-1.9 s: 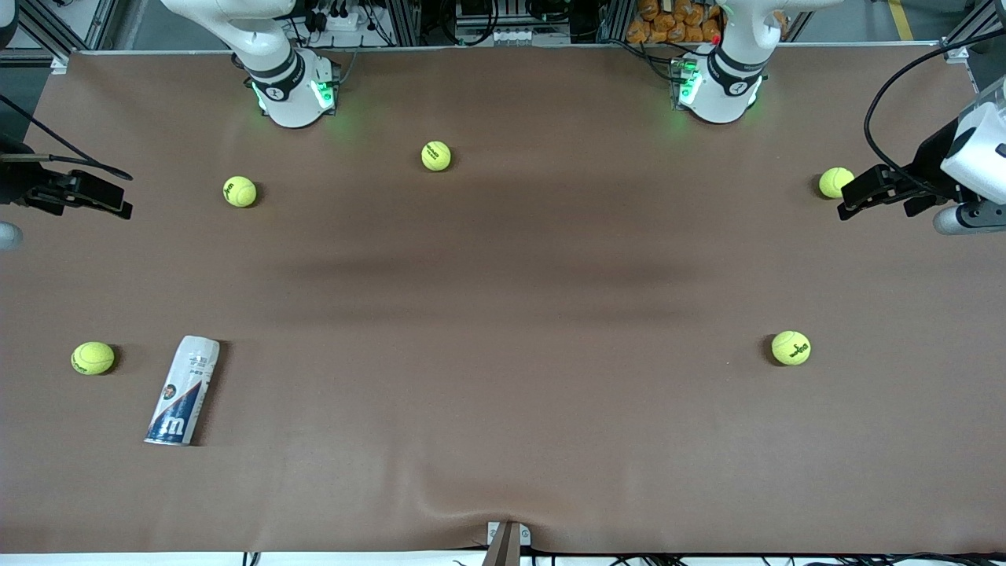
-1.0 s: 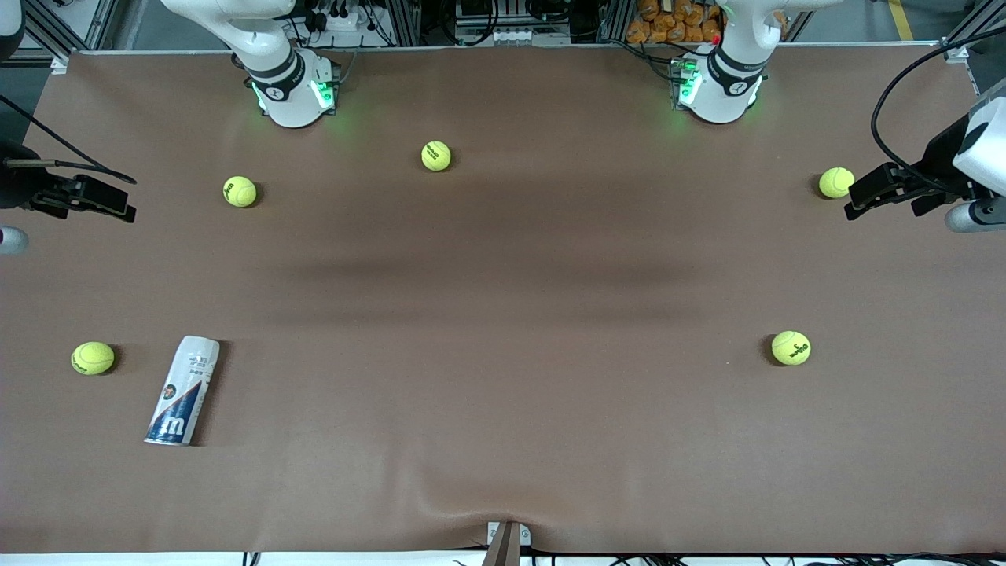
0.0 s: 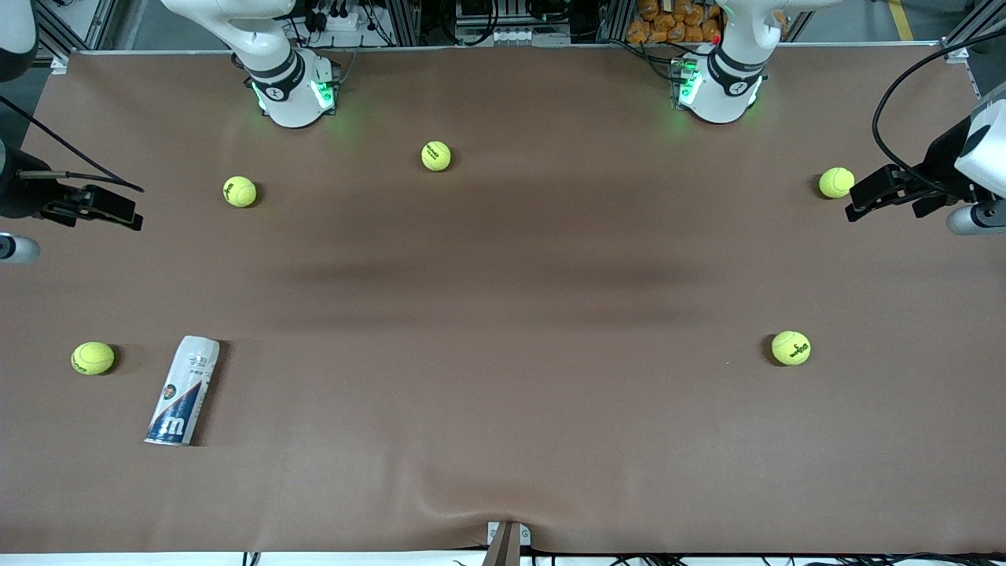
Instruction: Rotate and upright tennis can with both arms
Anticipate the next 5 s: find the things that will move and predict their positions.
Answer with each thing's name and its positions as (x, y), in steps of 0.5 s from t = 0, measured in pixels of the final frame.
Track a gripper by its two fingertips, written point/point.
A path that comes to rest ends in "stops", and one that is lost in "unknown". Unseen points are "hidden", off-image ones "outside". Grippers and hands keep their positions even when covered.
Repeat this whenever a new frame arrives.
white and blue tennis ball can: (182, 390) (182, 390) (182, 390) (182, 390) (184, 390) (193, 391) (203, 392) (239, 384) (372, 347) (474, 316) (519, 301)
robot's right gripper: (78, 221)/(138, 224) (101, 249)/(158, 252) (136, 298)/(188, 302) (163, 352)/(207, 358) (163, 374)/(206, 375) (171, 382)/(212, 381) (178, 388)/(209, 383) (214, 380)/(245, 367) (347, 352)/(372, 325) (471, 323)/(478, 290) (514, 318)/(514, 288)

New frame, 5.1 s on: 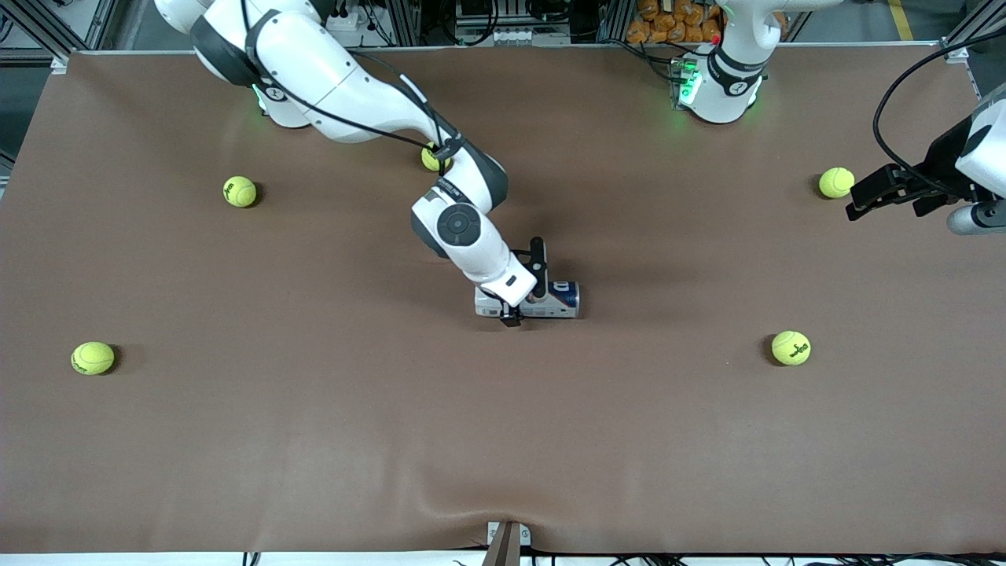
white and blue tennis ball can: (527, 299) (533, 303) (534, 300) (534, 297) (534, 293) (534, 283) (534, 273) stops
robot's left gripper: (851, 216)/(913, 211) (849, 212)/(911, 207) (837, 220)/(898, 216) (825, 238)/(882, 233) (766, 252)/(806, 251) (724, 270)/(753, 274) (688, 282)/(707, 288) (645, 278)/(665, 285) (636, 264)/(649, 274) (611, 265)/(620, 277) (592, 262)/(600, 273)
robot's right gripper: (518, 318)/(517, 288) (527, 324)/(526, 294) (529, 329)/(528, 292) (495, 327)/(508, 285) (400, 344)/(438, 308) (285, 340)/(333, 314) (225, 310)/(279, 290) (207, 298)/(261, 283) (188, 287)/(243, 275) stops

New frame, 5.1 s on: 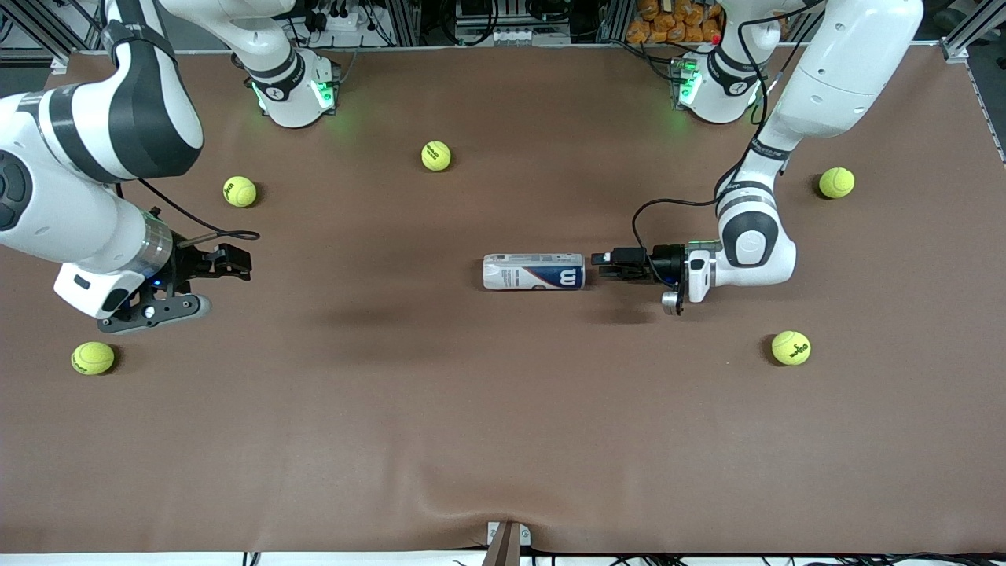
white and blue tennis ball can: (534, 272) (534, 272) (533, 274) (529, 272) (521, 258) (513, 244) (506, 236) (505, 238) (507, 239) stops
robot's left gripper: (591, 261)/(598, 271) (578, 261)/(584, 269) (558, 270)/(564, 276) (556, 281)/(557, 281) (527, 277)/(528, 277) (513, 260)/(514, 259) (498, 238)/(499, 238) stops
robot's right gripper: (190, 288)/(245, 275) (184, 289)/(239, 277) (149, 283)/(207, 274) (118, 267)/(178, 260) (98, 256)/(158, 249) (69, 222)/(131, 218) (42, 197)/(102, 199) (31, 194)/(93, 196) (27, 194)/(88, 198) (36, 197)/(97, 200) (36, 197)/(97, 200)

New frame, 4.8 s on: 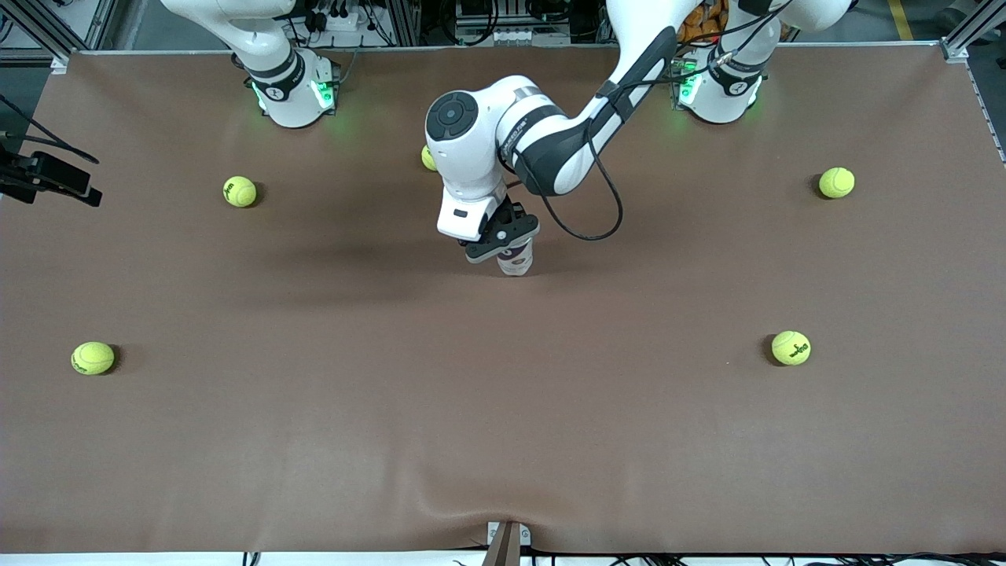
robot's left gripper: (496, 245)/(497, 245) (492, 248)/(502, 243) (482, 251)/(508, 238) (473, 250)/(515, 230) (498, 248)/(541, 222) (567, 246)/(614, 215) (715, 257)/(770, 228) (818, 264)/(882, 247) (816, 249)/(881, 235) (831, 251)/(896, 235) (815, 234)/(878, 220)

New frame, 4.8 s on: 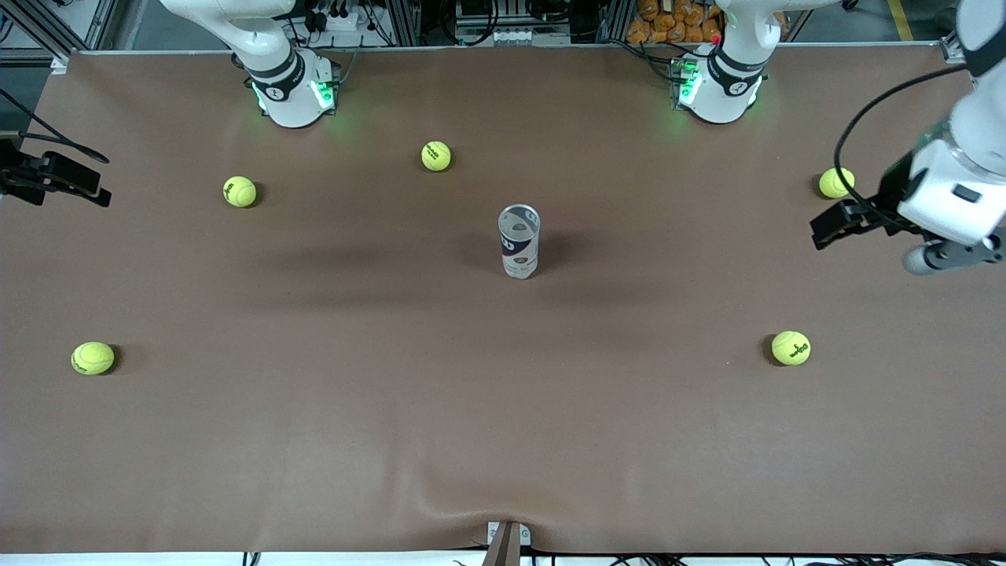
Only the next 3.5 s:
robot's left gripper: (819, 244)/(884, 230) (849, 219)/(912, 206) (843, 219)/(908, 208) (846, 218)/(912, 210) (852, 218)/(914, 211) (850, 217)/(913, 212) stops

